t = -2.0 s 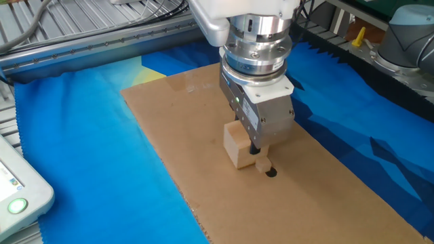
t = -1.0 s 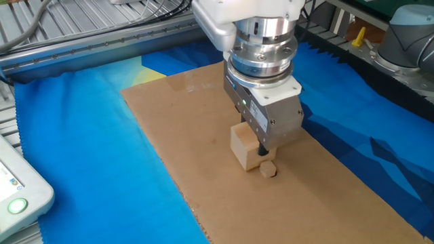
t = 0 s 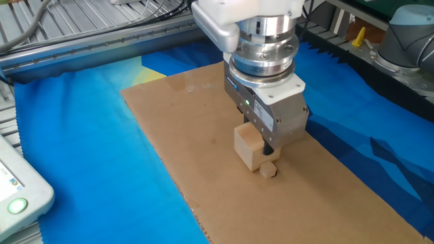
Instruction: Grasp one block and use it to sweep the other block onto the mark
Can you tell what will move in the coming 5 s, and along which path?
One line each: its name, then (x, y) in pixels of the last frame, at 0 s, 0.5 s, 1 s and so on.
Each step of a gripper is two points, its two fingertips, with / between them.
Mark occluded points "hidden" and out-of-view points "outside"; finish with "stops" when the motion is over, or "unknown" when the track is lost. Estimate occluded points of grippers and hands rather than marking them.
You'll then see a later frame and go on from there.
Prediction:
large wooden cube: (257, 145) (258, 144) (259, 144) (259, 144) (245, 139) (239, 144) (242, 158) (244, 171) (264, 161) (280, 146) (265, 153)
gripper: (262, 136)/(260, 134) (263, 135)/(261, 133) (264, 135)/(262, 133) (264, 135)/(262, 132) (250, 128)/(248, 125) (232, 130)/(230, 128) (224, 148)/(222, 145) (241, 162)/(238, 158) (274, 151)/(271, 147) (294, 131)/(292, 128) (273, 140)/(270, 137)

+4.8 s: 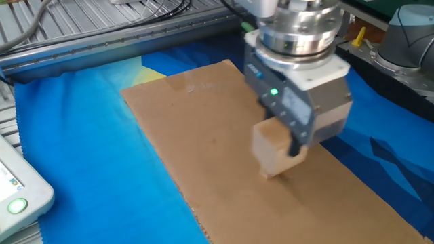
large wooden cube: (279, 146) (244, 165) (249, 158) (262, 146) (276, 134) (277, 130) (269, 130) (268, 129) (267, 120) (262, 110) (256, 105)
gripper: (285, 135)/(282, 132) (249, 156)/(246, 152) (244, 155)/(241, 152) (272, 134)/(269, 131) (284, 123)/(281, 121) (287, 121)/(285, 118) (272, 124)/(269, 122) (273, 121)/(270, 119) (271, 115)/(269, 113) (266, 97)/(264, 95) (260, 98)/(258, 97)

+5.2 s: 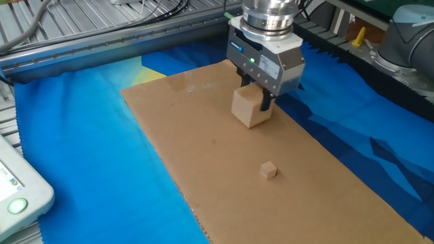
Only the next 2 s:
gripper: (256, 99)/(254, 97) (252, 101)/(250, 99) (261, 113)/(231, 92) (266, 109)/(232, 82) (259, 104)/(230, 80)

